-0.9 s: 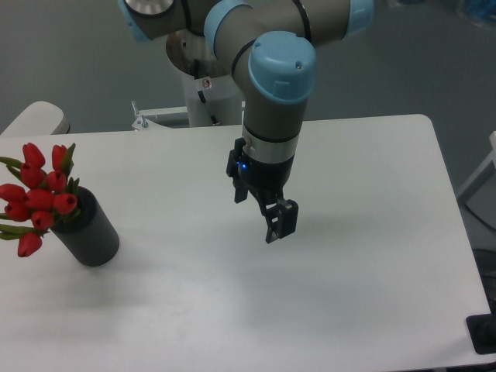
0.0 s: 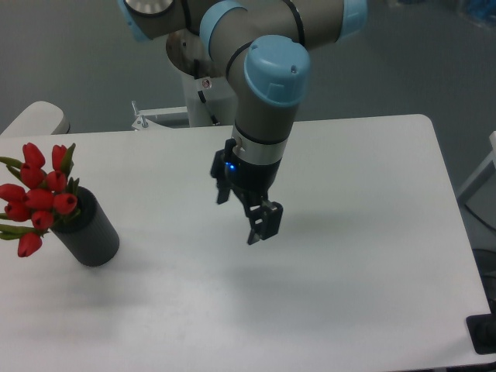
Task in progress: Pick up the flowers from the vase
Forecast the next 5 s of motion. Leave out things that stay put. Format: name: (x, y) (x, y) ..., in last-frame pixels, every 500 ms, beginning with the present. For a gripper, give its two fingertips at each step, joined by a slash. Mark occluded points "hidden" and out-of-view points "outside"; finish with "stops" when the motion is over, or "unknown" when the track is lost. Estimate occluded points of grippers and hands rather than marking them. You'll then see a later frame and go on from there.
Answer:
red tulip bouquet: (40, 198) (40, 198) (40, 198) (40, 198) (40, 198) (38, 197) (32, 194) (29, 195) (27, 198) (26, 191) (20, 167)
gripper: (270, 241)/(241, 204) (209, 240)/(172, 203) (170, 214)/(136, 178) (121, 210)/(96, 170) (101, 224)/(80, 182) (79, 225)/(60, 182) (73, 224)/(58, 187) (67, 219)/(58, 198) (65, 219)/(57, 200) (63, 215)/(55, 199) (49, 194)/(40, 177)

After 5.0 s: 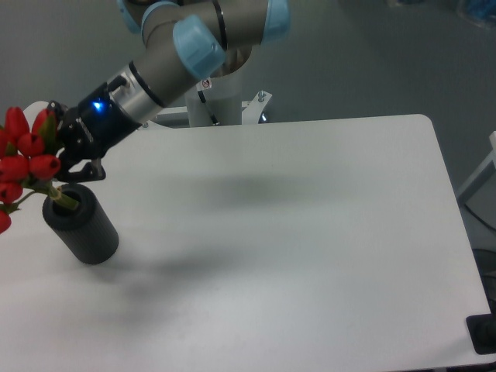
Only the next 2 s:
red tulip bouquet: (20, 167) (15, 144) (55, 143) (186, 197) (239, 220)
gripper: (49, 194)/(40, 177) (39, 180)/(28, 163) (90, 175)/(76, 158) (213, 223)/(197, 210) (285, 249)/(270, 237)

